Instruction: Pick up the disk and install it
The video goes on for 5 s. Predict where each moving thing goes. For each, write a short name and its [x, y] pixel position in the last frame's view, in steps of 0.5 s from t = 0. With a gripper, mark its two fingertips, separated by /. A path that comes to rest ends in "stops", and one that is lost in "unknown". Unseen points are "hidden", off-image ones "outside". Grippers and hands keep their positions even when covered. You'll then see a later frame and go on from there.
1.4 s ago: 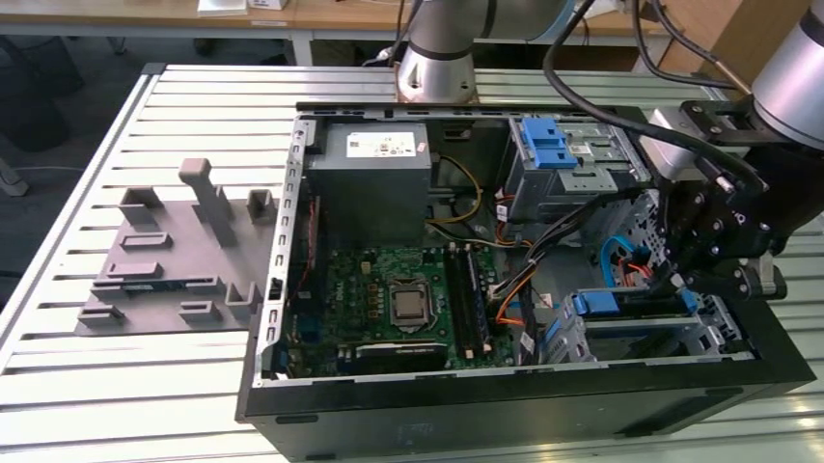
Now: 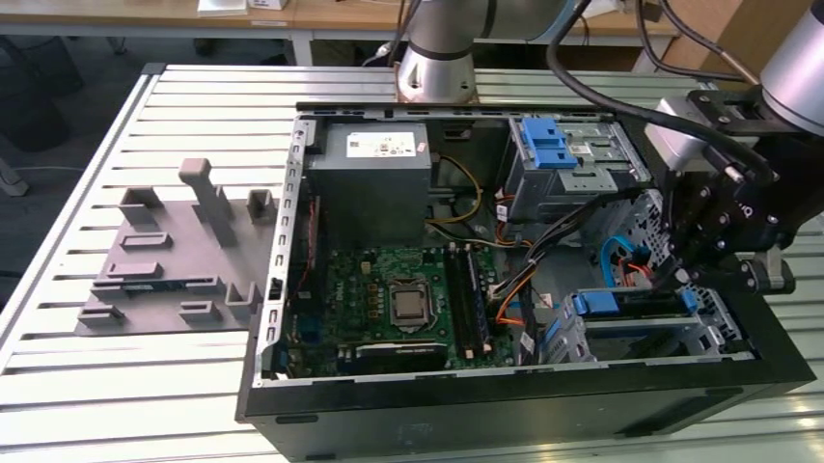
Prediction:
gripper: [669, 282]/[670, 282] [670, 280]/[670, 280] [662, 279]/[663, 280] [662, 274]/[662, 275] [658, 273]/[658, 274] [658, 269]/[658, 269] [661, 265]/[661, 265] [658, 258]/[658, 259] [652, 249]/[653, 249] [646, 242]/[655, 256] [642, 241]/[653, 259]

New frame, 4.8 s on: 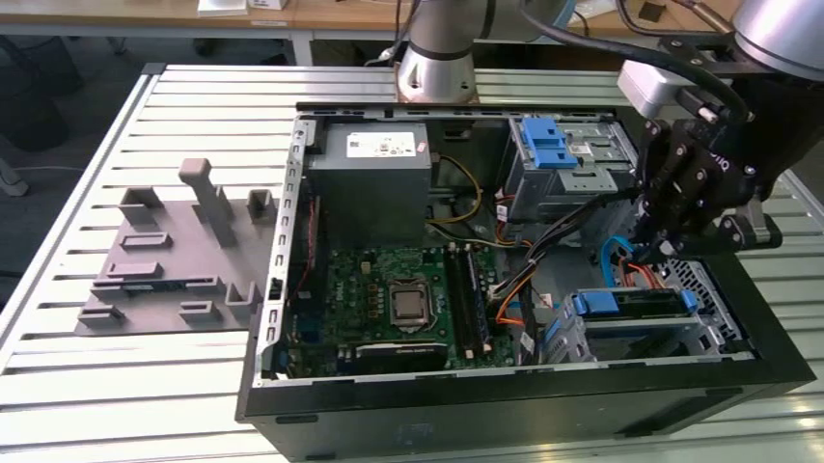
gripper: [643, 241]/[654, 259] [641, 242]/[651, 261] [638, 245]/[649, 263] [639, 253]/[642, 259] [636, 248]/[638, 254] [633, 250]/[636, 255] [635, 260]/[638, 266] [634, 264]/[637, 270] [634, 268]/[637, 274] [636, 275]/[639, 281] [638, 280]/[641, 286]

